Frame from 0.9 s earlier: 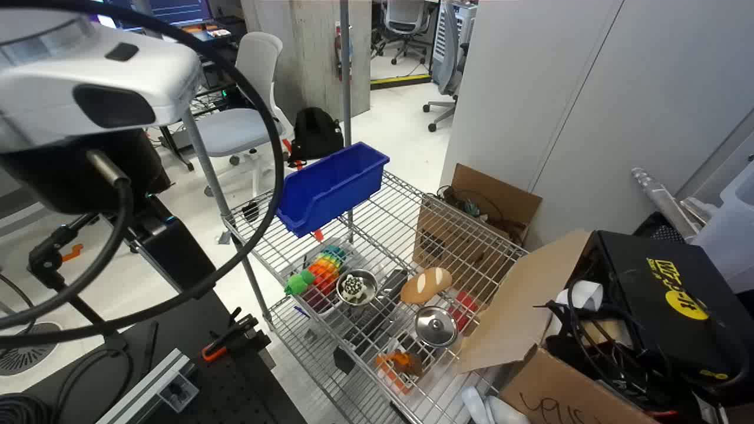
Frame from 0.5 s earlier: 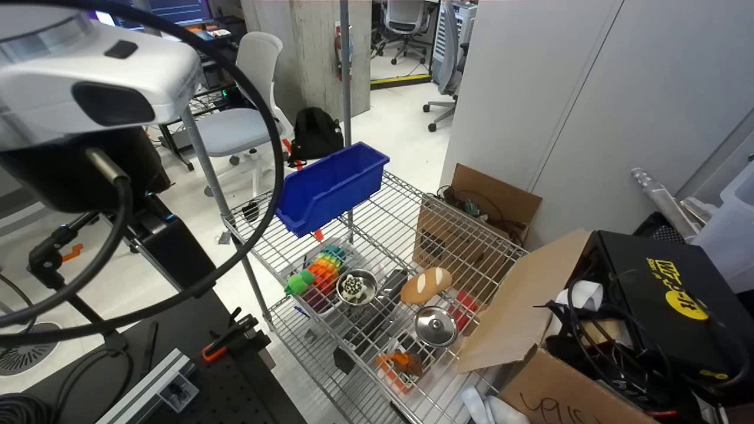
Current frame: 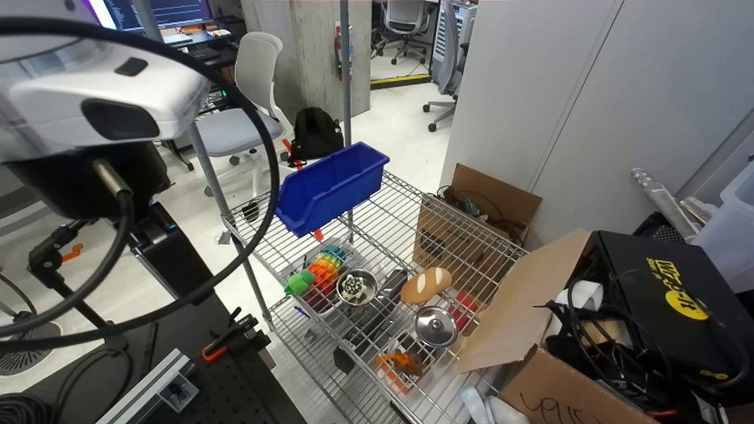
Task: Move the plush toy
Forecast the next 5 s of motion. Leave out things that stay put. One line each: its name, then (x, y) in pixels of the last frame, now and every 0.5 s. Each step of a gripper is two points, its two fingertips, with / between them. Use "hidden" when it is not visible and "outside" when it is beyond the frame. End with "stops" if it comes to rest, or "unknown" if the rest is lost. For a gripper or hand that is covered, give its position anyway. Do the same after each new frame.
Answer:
orange-brown plush toy: (402, 362) (402, 362) (402, 362) (402, 361) (404, 357) (405, 353) (396, 311) (384, 260) (371, 216) (368, 234) (371, 238)
gripper: (204, 296)/(164, 250) (273, 320)/(250, 268) (358, 351)/(345, 298) (408, 386)/(402, 337) (421, 388)/(415, 346) (415, 369)/(412, 345) (415, 346)/(414, 338) (407, 254)/(406, 247) (379, 221)/(378, 215) (375, 241)/(373, 236) (383, 240)/(375, 223)

